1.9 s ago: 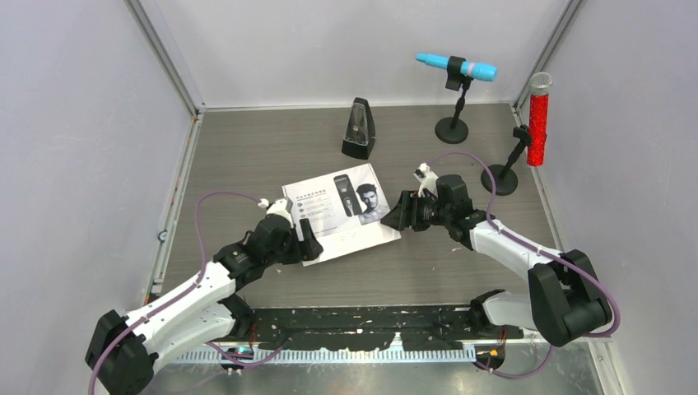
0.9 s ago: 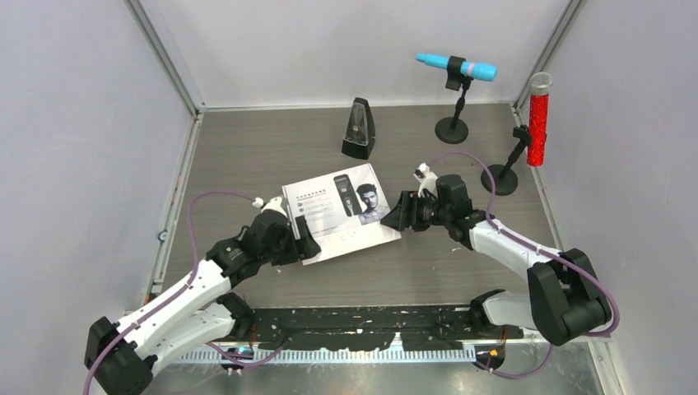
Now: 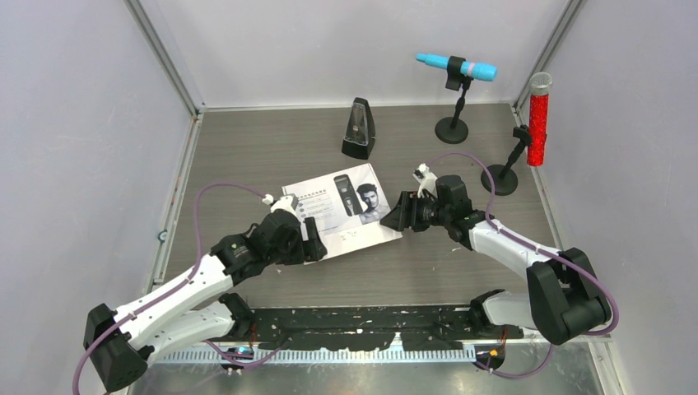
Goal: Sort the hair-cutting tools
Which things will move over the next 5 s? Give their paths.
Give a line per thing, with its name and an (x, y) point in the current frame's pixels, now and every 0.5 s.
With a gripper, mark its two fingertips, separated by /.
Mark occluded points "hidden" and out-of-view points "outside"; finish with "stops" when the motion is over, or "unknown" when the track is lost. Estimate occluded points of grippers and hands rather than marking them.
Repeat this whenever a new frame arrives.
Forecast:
robot's left gripper: (301, 253)/(325, 250) (300, 253)/(325, 249) (300, 255)/(325, 251) (298, 258)/(322, 254) (298, 257)/(321, 251) (297, 259)/(318, 252) (293, 262)/(314, 255) (289, 263)/(309, 254) (282, 257)/(303, 245) (278, 182)/(306, 173) (304, 161)/(328, 155)
robot's right gripper: (382, 224)/(395, 223) (382, 224)/(395, 223) (382, 224)/(395, 223) (383, 225)/(395, 223) (386, 226)/(400, 225) (387, 231)/(400, 229) (391, 237)/(402, 235) (393, 239)/(401, 238) (393, 232)/(403, 232) (397, 230)/(407, 230) (387, 242)/(397, 240)

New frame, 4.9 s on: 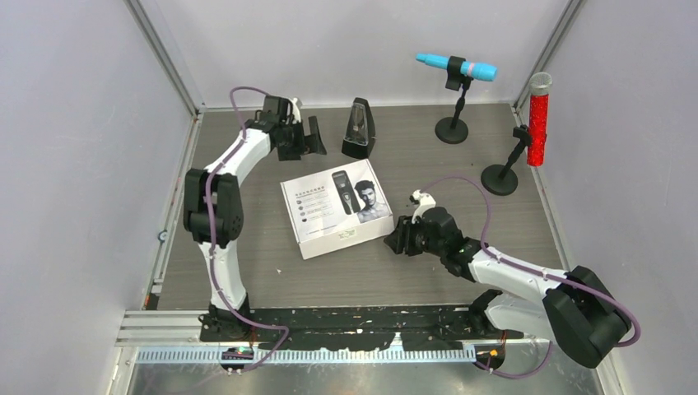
white hair clipper box: (337, 208) (346, 232) (348, 236) (341, 234) (331, 234) (329, 235) (330, 235) (334, 232) (341, 211) stops
robot's left gripper: (301, 158)/(326, 152) (305, 217)/(325, 205) (309, 192)/(328, 180) (324, 200)/(342, 188) (309, 198)/(328, 184) (290, 218)/(313, 206) (287, 237)/(310, 225) (293, 230)/(314, 218) (291, 191)/(317, 181) (236, 179)/(270, 171) (177, 218)/(216, 209)
robot's right gripper: (387, 241)/(396, 240) (395, 234)/(406, 233) (417, 224)/(428, 227) (400, 212)/(409, 214) (384, 204)/(394, 205) (379, 243)/(388, 241) (357, 288)/(363, 281) (341, 284)/(348, 277) (338, 263)/(350, 254) (377, 235)/(407, 227) (470, 197)/(506, 203)

